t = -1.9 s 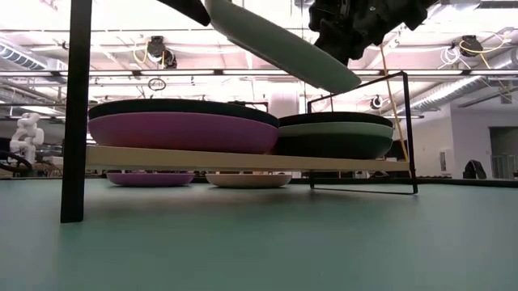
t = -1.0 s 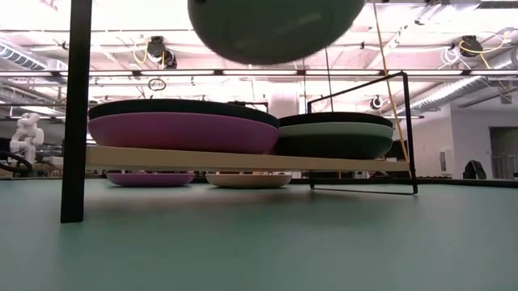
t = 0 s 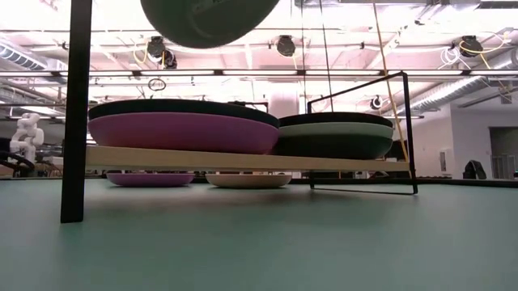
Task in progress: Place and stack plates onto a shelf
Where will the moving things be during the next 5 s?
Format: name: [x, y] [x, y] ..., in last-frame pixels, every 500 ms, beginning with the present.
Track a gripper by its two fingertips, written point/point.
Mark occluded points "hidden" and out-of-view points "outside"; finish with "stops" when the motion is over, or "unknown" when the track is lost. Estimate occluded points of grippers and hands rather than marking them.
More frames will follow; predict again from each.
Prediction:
pale green plate: [212, 0] [210, 11] [208, 22] [195, 46] [190, 60] [187, 67] [183, 73] [184, 108] [184, 114] stops
robot's left gripper: outside outside outside [196, 2]/outside [189, 19]/[188, 17] [171, 32]/[169, 30] [169, 41]/[167, 40] [165, 46]/[163, 44] [178, 49]/[174, 44] [209, 39]/[206, 37] [223, 67]/[221, 67]
robot's right gripper: outside outside outside outside outside outside outside outside outside outside outside/[364, 15]

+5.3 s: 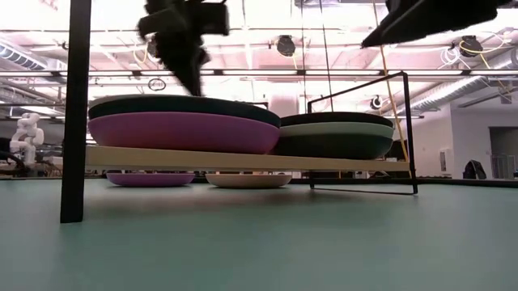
pale green plate: [185, 113] [185, 113] [180, 114] [179, 114] [176, 113] [172, 115] [171, 117] [174, 114] stops
dark teal plate: [185, 119] [185, 119] [180, 120] [179, 120] [176, 119] [172, 122] [171, 124] [174, 122] stops
purple plate: [185, 133] [185, 133] [180, 133] [179, 133] [176, 131] stops
robot's left gripper: [202, 98]/[199, 97] [175, 125]/[171, 125] [175, 123]/[173, 123] [173, 121]/[173, 121] [172, 127]/[172, 127] [173, 130]/[173, 130] [166, 130]/[166, 130] [169, 128]/[169, 128] [168, 119]/[168, 119] [167, 124]/[167, 124] [167, 127]/[167, 127]
robot's right gripper: [378, 45]/[360, 50] [357, 62]/[345, 62] [351, 59]/[340, 59] stops

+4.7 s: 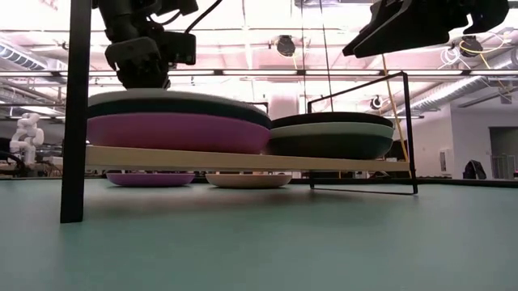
peach plate: [248, 179] [248, 179] [248, 179] [248, 179] [248, 179] [248, 179] [248, 179] [248, 179] [244, 168] [239, 156] [239, 126]
robot's left gripper: [167, 127]/[167, 127] [174, 125]/[174, 125] [196, 120]/[196, 120] [214, 106]/[214, 106] [202, 86]/[202, 86] [180, 69]/[180, 69] [180, 70]/[180, 70] [180, 69]/[180, 69] [180, 69]/[180, 69] [178, 73]/[178, 73] [176, 77]/[176, 77]
robot's right gripper: [351, 59]/[340, 59] [351, 59]/[340, 59] [347, 56]/[337, 56] [296, 27]/[301, 28] [288, 24]/[295, 25] [276, 94]/[284, 97] [270, 141]/[283, 144] [275, 170]/[289, 172] [279, 178]/[290, 179] [279, 171]/[280, 171] [275, 117]/[275, 117]

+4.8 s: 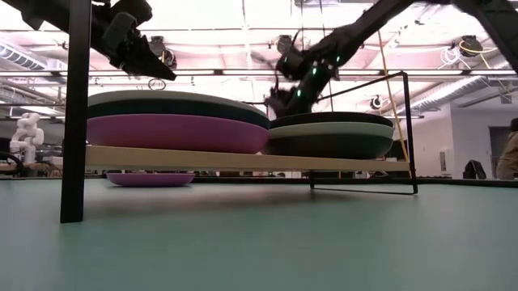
peach plate: [236, 149] [244, 92] [251, 35] [271, 38] [299, 82] [312, 101] [325, 107] [329, 118] stops
robot's left gripper: [176, 77]/[176, 77] [176, 76]/[176, 76] [177, 75]/[177, 75] [176, 76]/[176, 76] [176, 76]/[176, 76] [176, 76]/[176, 76] [176, 76]/[176, 76] [176, 76]/[176, 76] [176, 76]/[176, 76] [170, 88]/[170, 88] [153, 111]/[155, 110]
robot's right gripper: [275, 142]/[275, 142] [277, 74]/[277, 74] [270, 33]/[270, 33] [283, 39]/[283, 39] [310, 81]/[310, 81] [314, 94]/[314, 94] [323, 99]/[323, 99] [323, 99]/[323, 99] [322, 97]/[324, 98] [337, 67]/[335, 70] [361, 45]/[357, 48]

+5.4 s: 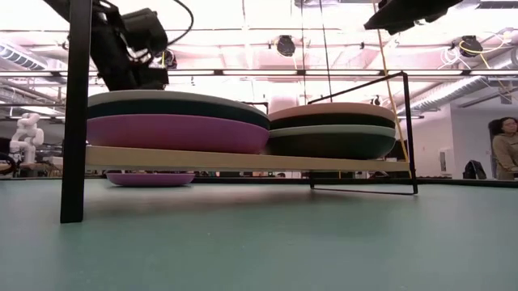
purple plate with tape label: [151, 179] [151, 179] [151, 179] [151, 179] [151, 179] [151, 179] [151, 179] [144, 179] [138, 178] [140, 172] [158, 145]
robot's left gripper: [152, 136]/[155, 136] [145, 150]/[155, 151] [157, 145]/[165, 146] [156, 147]/[158, 150] [150, 158]/[148, 164] [143, 170]/[142, 177] [143, 173]/[141, 178] [135, 180]/[134, 182] [136, 180]/[135, 180] [139, 174]/[139, 174] [155, 139]/[155, 139]

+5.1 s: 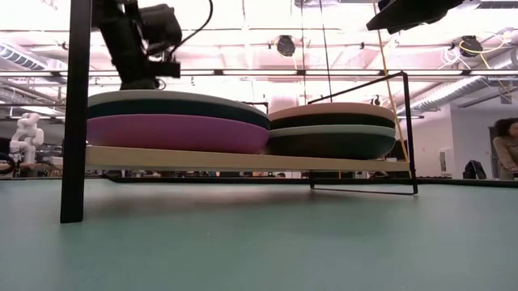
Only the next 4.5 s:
purple plate with tape label: [162, 139] [185, 101] [192, 55] [193, 32] [180, 31] [171, 54] [172, 85] [172, 104] [172, 109] [172, 109]
robot's left gripper: [159, 131]/[158, 131] [179, 87]/[179, 87] [189, 27]/[189, 27] outside outside [163, 2]/outside [164, 16]/[162, 12] [175, 12]/outside outside [200, 1]/outside
robot's right gripper: [363, 30]/[363, 30] [363, 30]/[363, 30] [363, 30]/[363, 30] [363, 30]/[363, 30] [363, 30]/[363, 30] [363, 30]/[363, 30] [363, 30]/[363, 30] [363, 30]/[363, 30] [359, 21]/[359, 21] [362, 13]/[362, 13]

